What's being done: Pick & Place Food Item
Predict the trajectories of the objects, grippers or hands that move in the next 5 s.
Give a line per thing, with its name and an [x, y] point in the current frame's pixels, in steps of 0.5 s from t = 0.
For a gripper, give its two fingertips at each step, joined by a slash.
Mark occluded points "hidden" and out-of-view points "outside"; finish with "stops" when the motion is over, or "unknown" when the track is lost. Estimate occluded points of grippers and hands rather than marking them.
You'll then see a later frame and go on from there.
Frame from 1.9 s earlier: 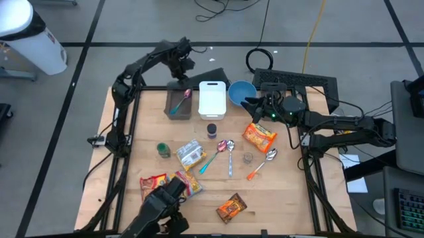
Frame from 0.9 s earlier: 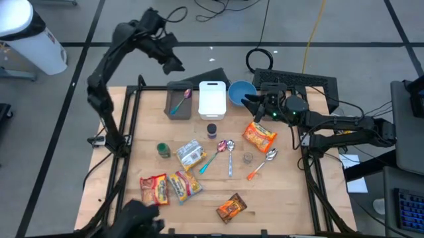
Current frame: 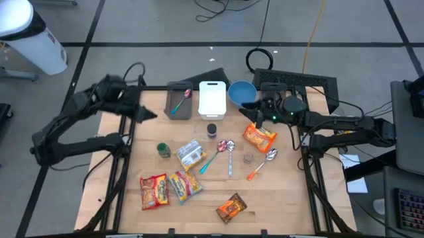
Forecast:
robot's left gripper: [154, 115]/[158, 117] [149, 130]/[154, 132] [146, 149]/[152, 154] [141, 152]/[143, 159] [143, 167]/[144, 173] [143, 170]/[144, 176] [144, 174]/[144, 180] [145, 177]/[144, 184] [144, 179]/[143, 186] stops
robot's right gripper: [239, 110]/[241, 105] [239, 115]/[241, 111] [238, 118]/[241, 113] [235, 119]/[236, 116] [225, 136]/[226, 132] [220, 140]/[221, 137] stops

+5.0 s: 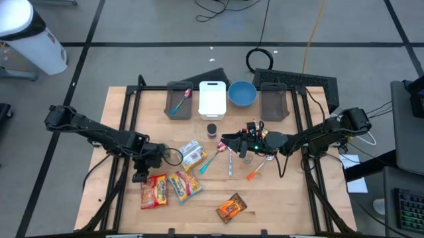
red snack packet: [154, 191] [155, 190] [155, 189] [157, 186] [166, 178] [174, 171] [187, 165] [197, 165] [198, 166] [203, 164] [204, 163]
robot's left gripper: [144, 181]/[144, 183] [146, 180]/[146, 181] [144, 182]/[144, 182] [148, 179]/[148, 179] [151, 172]/[151, 172] [162, 163]/[162, 163] [183, 161]/[183, 161] [194, 163]/[194, 163] [197, 165]/[197, 165] [201, 163]/[201, 163] [201, 162]/[201, 162]
robot's right gripper: [220, 139]/[222, 136] [220, 140]/[222, 136] [220, 139]/[222, 136] [220, 139]/[222, 136] [221, 136]/[221, 132] [210, 140]/[209, 134] [212, 143]/[209, 136] [212, 142]/[208, 134] [213, 144]/[208, 137] stops

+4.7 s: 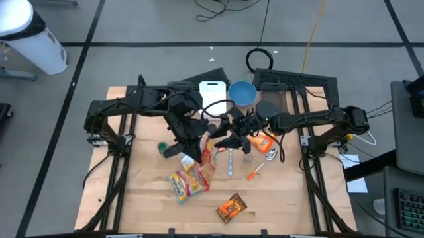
red snack packet: [205, 163] [203, 164] [202, 165] [203, 165] [202, 160] [193, 148] [187, 142] [189, 144] [190, 149] [190, 152] [190, 154]
robot's left gripper: [201, 162]/[201, 162] [200, 163]/[200, 163] [200, 164]/[200, 164] [196, 162]/[196, 162] [198, 152]/[198, 152] [187, 141]/[187, 141] [185, 134]/[185, 134] [185, 138]/[185, 138] [184, 144]/[184, 144] [184, 149]/[184, 149] [183, 151]/[183, 152]
robot's right gripper: [214, 145]/[209, 138] [214, 145]/[209, 138] [218, 146]/[211, 139] [222, 146]/[214, 140] [223, 154]/[216, 149] [223, 151]/[219, 147] [218, 150]/[215, 142] [217, 145]/[215, 135] [214, 143]/[211, 134] [204, 145]/[201, 137] [198, 140]/[195, 132]

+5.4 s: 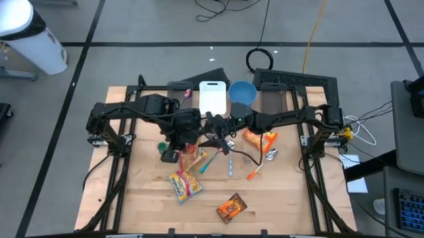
red snack packet: [189, 154] [190, 155] [191, 154] [194, 150] [202, 136] [214, 121] [236, 100] [250, 86] [252, 82] [256, 80] [260, 81]
robot's left gripper: [183, 152]/[183, 152] [184, 151]/[184, 152] [184, 151]/[184, 152] [185, 146]/[185, 149] [185, 138]/[184, 146] [181, 113]/[179, 122] [184, 123]/[179, 133] [192, 141]/[187, 148] [201, 129]/[198, 136] [203, 108]/[202, 115] [202, 108]/[202, 115]
robot's right gripper: [198, 145]/[195, 137] [198, 148]/[196, 142] [197, 146]/[197, 146] [197, 146]/[197, 146] [204, 136]/[204, 136] [220, 111]/[220, 111] [249, 87]/[249, 87] [253, 82]/[253, 82] [257, 75]/[257, 75] [255, 76]/[255, 76] [260, 75]/[260, 75]

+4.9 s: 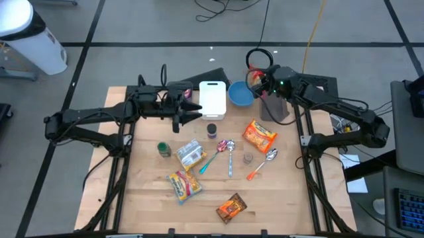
red snack packet: [259, 81] [263, 83] [266, 86] [269, 89] [263, 87] [245, 103] [233, 122] [230, 125] [231, 125] [232, 125] [228, 128]
robot's left gripper: [203, 108]/[202, 115] [202, 109]/[202, 117] [202, 109]/[202, 116] [202, 109]/[202, 116] [202, 111]/[202, 118] [200, 113]/[199, 121] [214, 109]/[212, 117] [219, 115]/[216, 123] [219, 115]/[217, 118] [220, 117]/[220, 117] [216, 120]/[216, 120]
robot's right gripper: [259, 75]/[259, 75] [269, 73]/[269, 73] [273, 80]/[273, 80] [274, 85]/[274, 85] [266, 84]/[266, 84] [244, 104]/[244, 104] [236, 119]/[236, 119] [233, 118]/[233, 118] [233, 119]/[233, 119] [233, 118]/[233, 118] [235, 116]/[234, 113]

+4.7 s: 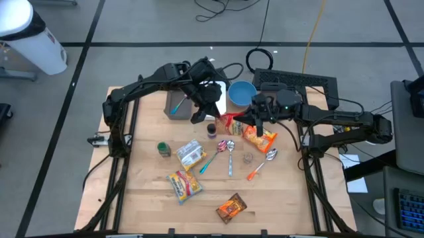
red snack packet: [233, 125] [225, 130] [217, 135] [210, 140] [209, 145] [210, 144] [210, 142] [211, 139] [214, 133] [227, 118] [245, 102]
robot's left gripper: [220, 117]/[220, 117] [214, 122]/[214, 122] [206, 136]/[206, 136] [203, 137]/[203, 137] [203, 141]/[203, 141] [205, 138]/[205, 138] [205, 137]/[205, 137] [206, 136]/[205, 136] [207, 126]/[206, 130] [204, 109]/[201, 117] [194, 94]/[192, 103]
robot's right gripper: [233, 117]/[233, 117] [237, 115]/[236, 111] [229, 127]/[227, 119] [215, 126]/[213, 117] [214, 132]/[211, 123] [215, 138]/[211, 129] [214, 135]/[213, 131] [213, 132]/[213, 132] [214, 125]/[214, 125] [228, 109]/[228, 109] [247, 94]/[247, 94]

